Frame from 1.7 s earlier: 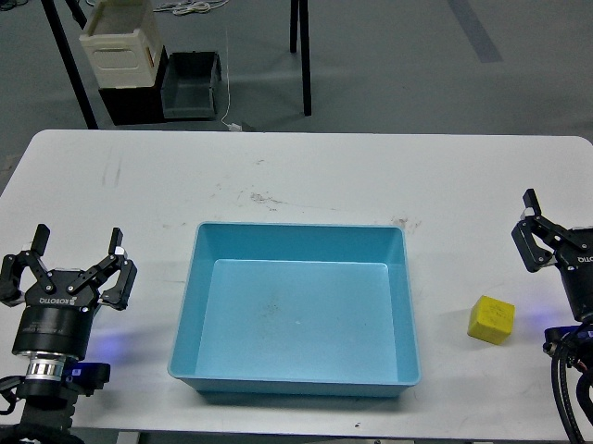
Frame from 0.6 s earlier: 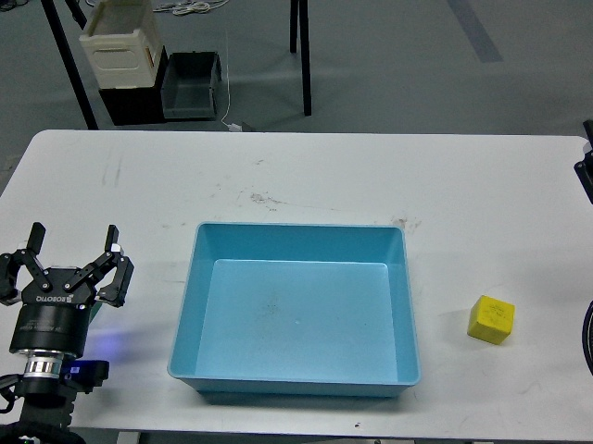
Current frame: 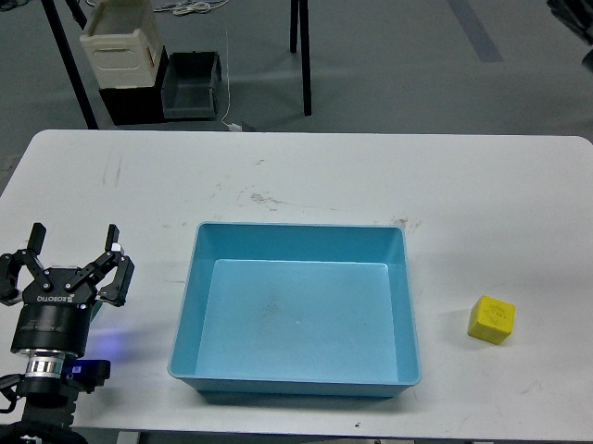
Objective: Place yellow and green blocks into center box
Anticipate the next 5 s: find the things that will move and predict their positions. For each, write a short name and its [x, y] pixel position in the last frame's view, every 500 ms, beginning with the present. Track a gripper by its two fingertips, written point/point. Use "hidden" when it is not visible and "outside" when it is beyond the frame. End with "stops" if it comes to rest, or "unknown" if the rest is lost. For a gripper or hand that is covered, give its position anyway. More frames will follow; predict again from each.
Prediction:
yellow block: [491, 320] [491, 320] [491, 320] [491, 320] [491, 320] [491, 320] [491, 320] [491, 320] [491, 320] [490, 318] [493, 237]
right gripper: [537, 0]/[588, 0] [520, 86]/[561, 67] [502, 173]/[534, 134] [491, 255]/[515, 203] [491, 309]/[507, 257] [485, 336]/[497, 283] [482, 348]/[492, 295] [480, 348]/[490, 297] [471, 342]/[480, 299] [476, 333]/[485, 301] [477, 253]/[489, 222]

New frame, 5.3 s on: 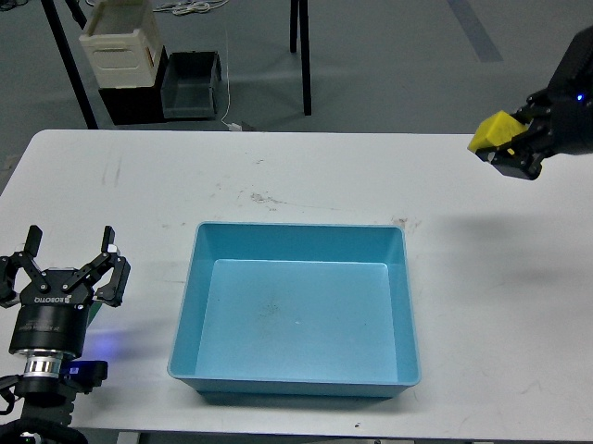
yellow block: [498, 139] [336, 145] [290, 264] [319, 302] [328, 308] stops
left gripper: [35, 227]/[108, 228] [29, 225]/[103, 225] [20, 221]/[95, 220] [12, 218]/[88, 216] [7, 216]/[83, 213] [0, 202]/[68, 200] [0, 172]/[37, 177] outside outside outside outside
right gripper: [478, 154]/[494, 125] [321, 168]/[337, 129] [288, 284]/[293, 247] [316, 321]/[318, 285] [325, 325]/[324, 289] [321, 316]/[316, 266] [264, 245]/[270, 185] [194, 181]/[222, 131] [231, 88]/[268, 65] [368, 10]/[414, 1] [437, 42]/[479, 6]

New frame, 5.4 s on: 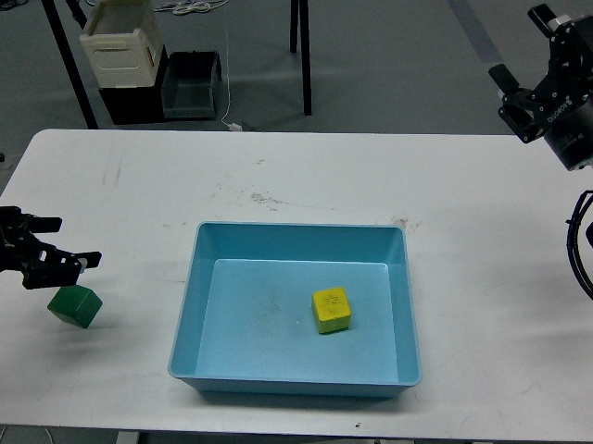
green block: [75, 304] [75, 304] [75, 304] [75, 304] [78, 304] [79, 304] [103, 260] [149, 193] [216, 204] [244, 246] [253, 270]
left gripper: [60, 224]/[99, 259] [59, 264]/[86, 307] [61, 276]/[85, 319] [64, 281]/[90, 319] [70, 285]/[94, 315] [77, 289]/[95, 309] [103, 247]/[117, 267] [151, 181]/[164, 204] [218, 193]/[232, 219] [246, 235]/[256, 262] [254, 259]/[264, 285]
right gripper: [494, 68]/[534, 10] [505, 102]/[549, 48] [513, 106]/[558, 52] [515, 109]/[560, 55] [520, 106]/[565, 52] [526, 100]/[574, 45] outside outside outside outside outside

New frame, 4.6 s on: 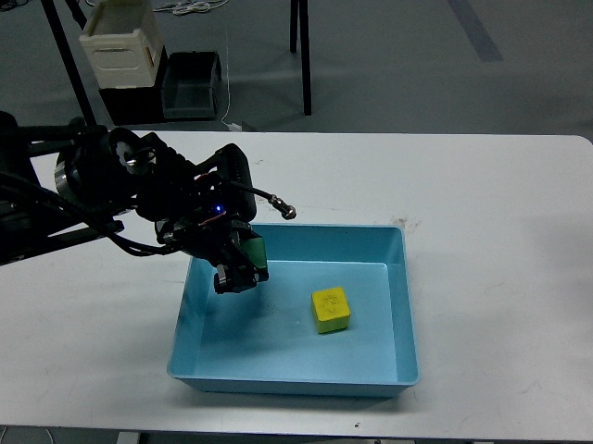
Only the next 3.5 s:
green block: [247, 260] [255, 274] [267, 300] [271, 306] stops
left gripper: [248, 249]/[258, 276] [257, 263]/[267, 289] [277, 257]/[282, 299] [282, 188]/[305, 220] [237, 74]/[256, 47] [85, 86]/[135, 90] [5, 131]/[73, 148] [30, 175]/[100, 186]
right gripper: outside outside outside [579, 98]/[591, 66] [539, 107]/[591, 79] [519, 139]/[589, 113] [517, 175]/[591, 165] [524, 203]/[591, 205]

